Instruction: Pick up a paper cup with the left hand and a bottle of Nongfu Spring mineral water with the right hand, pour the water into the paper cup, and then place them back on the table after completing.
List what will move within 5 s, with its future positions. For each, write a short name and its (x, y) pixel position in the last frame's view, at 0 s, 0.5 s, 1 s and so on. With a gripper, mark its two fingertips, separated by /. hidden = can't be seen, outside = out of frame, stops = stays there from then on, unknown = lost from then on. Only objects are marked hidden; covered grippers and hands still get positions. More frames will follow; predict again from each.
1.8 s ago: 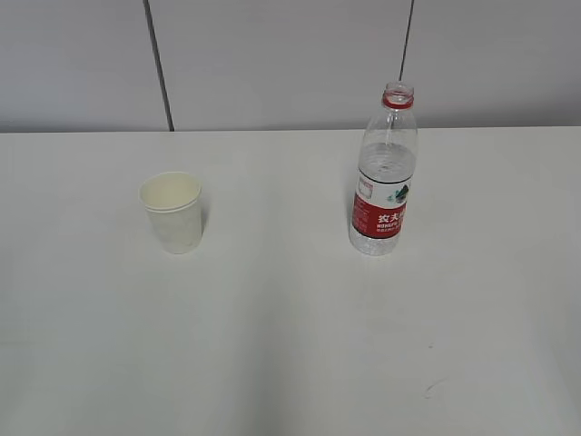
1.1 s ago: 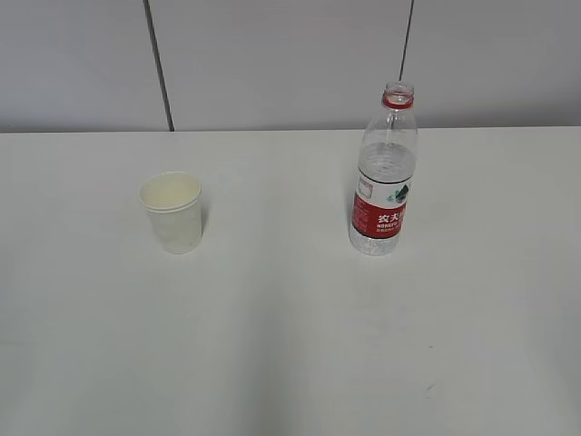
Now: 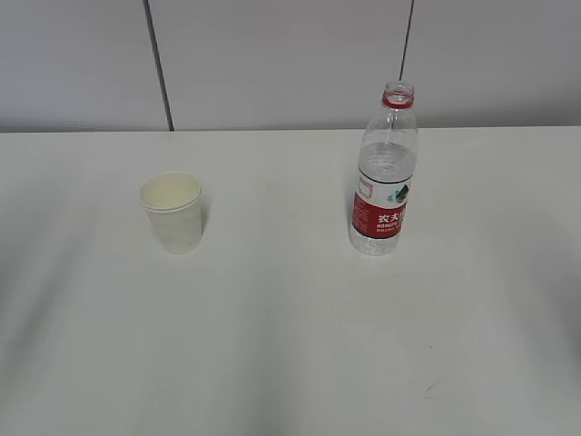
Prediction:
robot's left gripper: outside outside (7, 138)/(60, 141) (13, 192)/(63, 199) (67, 249)/(108, 259) (92, 231)/(131, 242) (139, 224)/(180, 236) (161, 205)/(201, 214) (164, 206)/(199, 213) (168, 207)/(195, 212) (169, 207)/(195, 212)
robot's right gripper: outside outside outside outside (560, 69)/outside (566, 43)/outside (568, 33)/outside (571, 25)/outside (571, 24)/outside (571, 24)/outside (543, 62)/outside

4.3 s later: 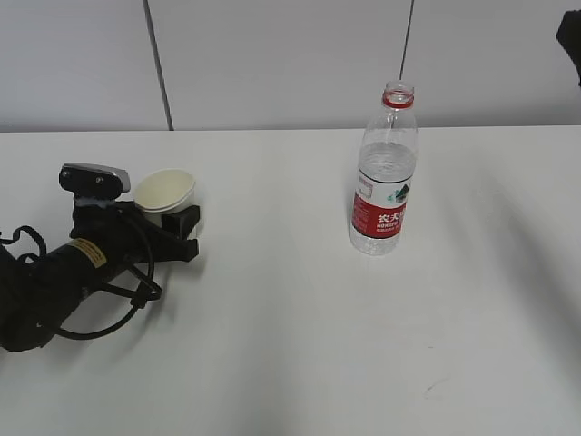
white paper cup: (170, 209) (170, 209) (170, 209) (170, 209) (170, 209) (170, 209) (170, 209) (170, 209) (175, 212) (181, 215) (206, 226)
clear water bottle with red label: (384, 174) (384, 174) (384, 174) (384, 174) (384, 174) (384, 174) (383, 172) (378, 169) stops
robot's left gripper: (168, 207)/(195, 212) (169, 207)/(195, 212) (169, 207)/(194, 212) (169, 207)/(195, 212) (169, 206)/(195, 212) (169, 206)/(195, 211) (169, 206)/(195, 211) (170, 206)/(195, 211) (170, 206)/(195, 211) (177, 208)/(202, 215) (207, 219)/(229, 230)
robot's right gripper: (571, 24)/outside (562, 35)/outside (508, 98)/(565, 87) (447, 148)/(498, 133) (413, 173)/(459, 162) (397, 175)/(437, 166) (382, 176)/(420, 166) (356, 176)/(392, 166) (340, 178)/(375, 166) (343, 179)/(368, 170) (342, 181)/(366, 171)

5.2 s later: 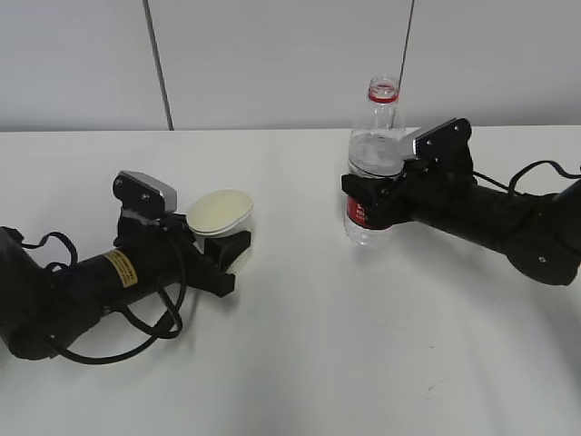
white paper cup: (222, 233) (255, 220) (271, 206) (286, 203) (299, 201) stops
clear water bottle with red label: (375, 165) (381, 160) (389, 163) (386, 158) (385, 154) (387, 149) (388, 144) (390, 138) (392, 133) (394, 128) (396, 124)
robot's left gripper: (224, 226)/(246, 238) (259, 214)/(280, 227) (276, 202)/(297, 215) (289, 198)/(308, 211) (309, 197)/(329, 211) (307, 195)/(328, 208) stops
robot's right gripper: (346, 184)/(370, 169) (355, 182)/(378, 162) (366, 186)/(383, 159) (367, 178)/(381, 149) (362, 169)/(372, 137) (372, 169)/(378, 135) (378, 153)/(383, 118) (382, 154)/(384, 119) (385, 142)/(386, 107) (389, 137)/(388, 102) (393, 133)/(389, 97)

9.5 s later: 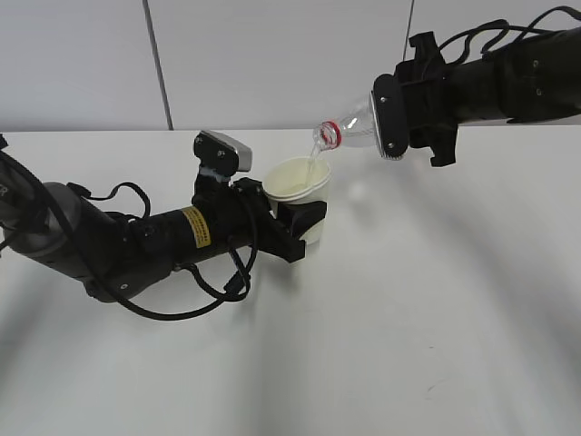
white paper cup: (300, 200) (299, 200) (299, 200) (298, 200) (297, 200) (293, 199) (283, 198) (248, 188) (212, 180) (203, 182) (198, 183)
clear water bottle with red label: (394, 114) (392, 116) (391, 118) (394, 112) (398, 103) (403, 97) (412, 93) (409, 93) (414, 92) stops
robot's left gripper: (303, 196)/(323, 208) (302, 196)/(323, 209) (302, 196)/(323, 209) (302, 196)/(322, 208) (301, 195)/(321, 207) (300, 200)/(320, 212) (288, 195)/(308, 206) (252, 185)/(272, 194) (214, 175)/(234, 183) (199, 176)/(219, 184) (193, 182)/(214, 190)
robot's right gripper: (394, 125)/(387, 90) (394, 125)/(388, 90) (392, 126)/(388, 90) (386, 126)/(392, 90) (380, 123)/(397, 93) (384, 119)/(409, 97) (386, 117)/(411, 99) stops

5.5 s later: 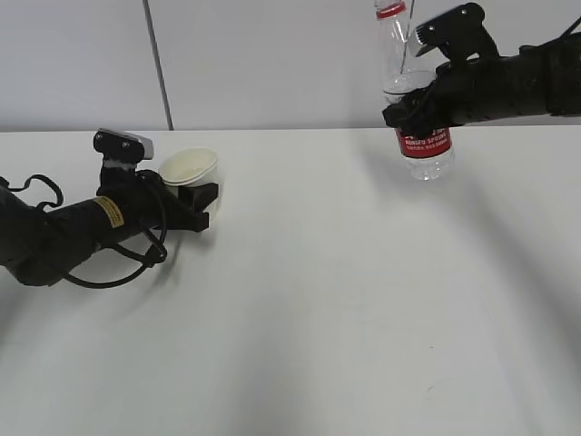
clear water bottle with red label: (414, 92) (414, 92) (413, 90) (407, 95) (396, 105) (383, 120) (379, 130) (375, 139) stops
robot's left gripper: (194, 184)/(215, 191) (186, 176)/(217, 185) (178, 185)/(211, 194) (171, 190)/(205, 200) (167, 186)/(201, 194) stops
robot's right gripper: (387, 116)/(412, 100) (387, 116)/(412, 100) (387, 116)/(412, 100) (384, 112)/(409, 97) (369, 128)/(393, 114) (357, 139)/(380, 126) (351, 146)/(373, 134) (348, 156)/(371, 146) (348, 156)/(370, 146) stops

